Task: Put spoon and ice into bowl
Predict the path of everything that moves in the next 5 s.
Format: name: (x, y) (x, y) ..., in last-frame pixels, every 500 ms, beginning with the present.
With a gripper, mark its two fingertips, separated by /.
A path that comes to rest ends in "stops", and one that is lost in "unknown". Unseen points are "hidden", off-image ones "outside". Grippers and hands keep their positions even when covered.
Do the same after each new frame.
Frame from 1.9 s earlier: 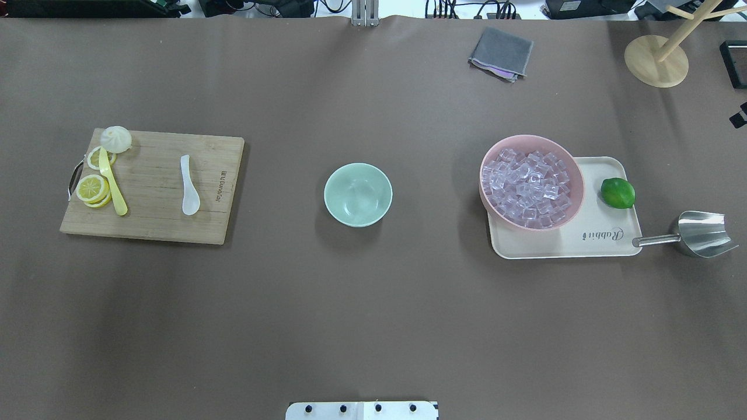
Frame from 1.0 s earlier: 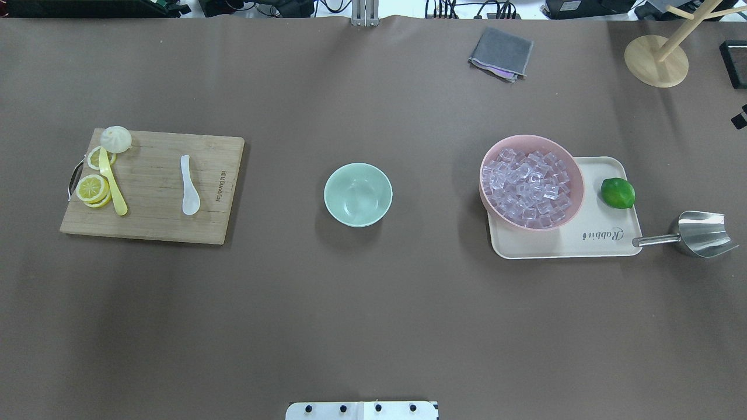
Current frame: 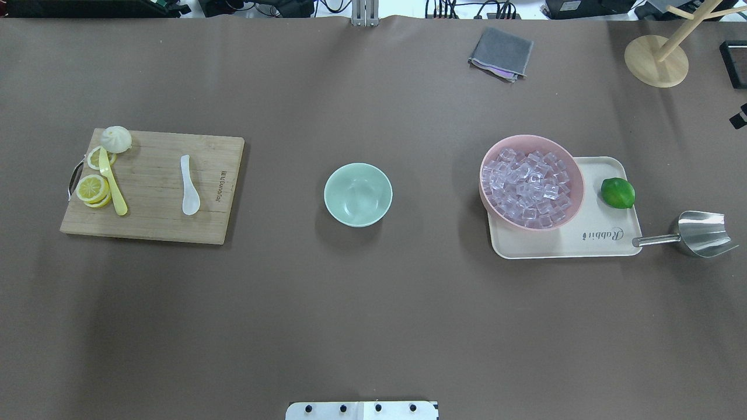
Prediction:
white ceramic spoon: (189, 187) (189, 187) (189, 187) (189, 187) (189, 187) (206, 180) (233, 170) (260, 160) (321, 153) (349, 161) (357, 179)
robot's left gripper: outside outside (62, 141)/(102, 129) (150, 156)/(189, 147) (174, 175)/(196, 170) (178, 183)/(195, 180) (192, 179)/(198, 178) (255, 149)/(258, 148) (321, 136)/(325, 136) (347, 143)/(350, 142) (346, 148)/(359, 144)
robot's right gripper: (740, 123)/outside (732, 118)/outside (683, 111)/(729, 103) (601, 114)/(648, 110) (550, 133)/(596, 127) (532, 143)/(578, 138) (530, 145)/(576, 139) (518, 150)/(564, 143) (505, 158)/(547, 151) (502, 162)/(543, 156) (509, 163)/(548, 158)

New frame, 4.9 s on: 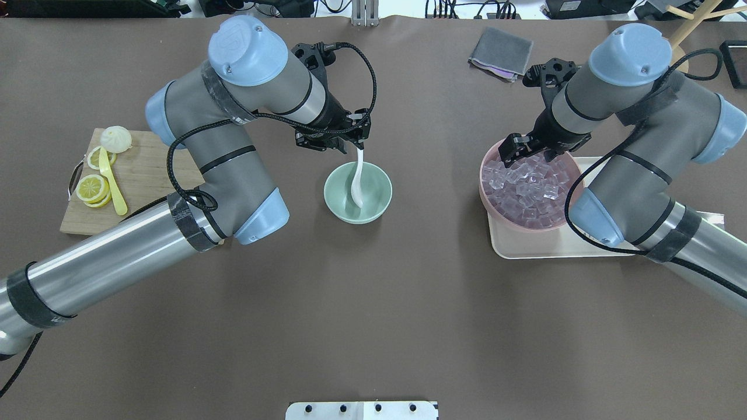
clear ice cube: (523, 171) (523, 171) (523, 171) (523, 172) (526, 170) (511, 162) (455, 168) (390, 199) (366, 210) stops
robot's left gripper: (349, 147)/(357, 145) (332, 149)/(369, 139) (332, 148)/(369, 138) (332, 148)/(370, 138) (332, 147)/(370, 137) (327, 144)/(364, 134) (238, 124)/(276, 117) (168, 111)/(207, 105) (138, 109)/(177, 104) (44, 108)/(85, 112) outside/(6, 121)
robot's right gripper: (508, 163)/(548, 157) (512, 166)/(547, 161) (515, 168)/(546, 164) (524, 171)/(537, 169) (524, 169)/(537, 168) (522, 155)/(534, 155) (441, 167)/(454, 168) (367, 192)/(380, 195) (372, 168)/(410, 177) (515, 124)/(560, 127) (661, 113)/(708, 105)

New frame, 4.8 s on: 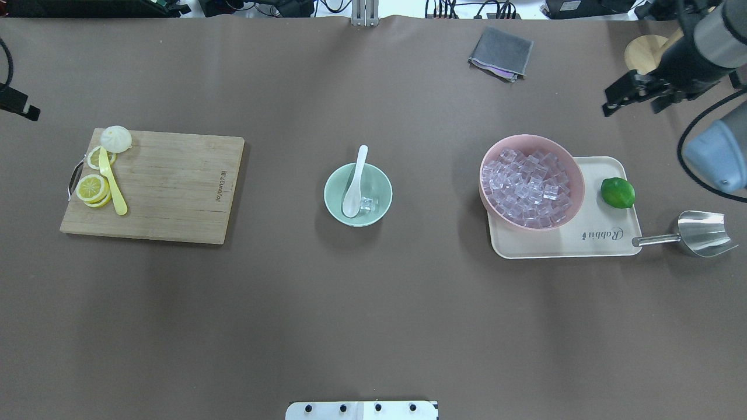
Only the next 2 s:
robot's left gripper: outside/(37, 116) outside outside outside outside
robot's right gripper: (604, 112)/(650, 109) (713, 118)/outside outside outside outside

